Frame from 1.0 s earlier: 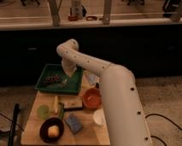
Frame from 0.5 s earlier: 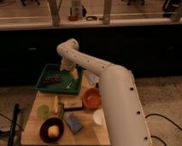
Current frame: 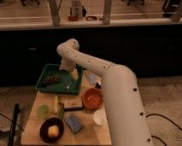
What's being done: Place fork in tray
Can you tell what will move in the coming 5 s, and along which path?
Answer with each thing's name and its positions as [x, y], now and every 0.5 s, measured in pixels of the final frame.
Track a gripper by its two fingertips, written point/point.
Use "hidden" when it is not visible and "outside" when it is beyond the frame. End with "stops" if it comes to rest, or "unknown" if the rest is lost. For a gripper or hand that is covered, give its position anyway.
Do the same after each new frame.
robot's right gripper: [75, 81]/[62, 72] [76, 81]/[63, 72] [77, 80]/[64, 71] stops

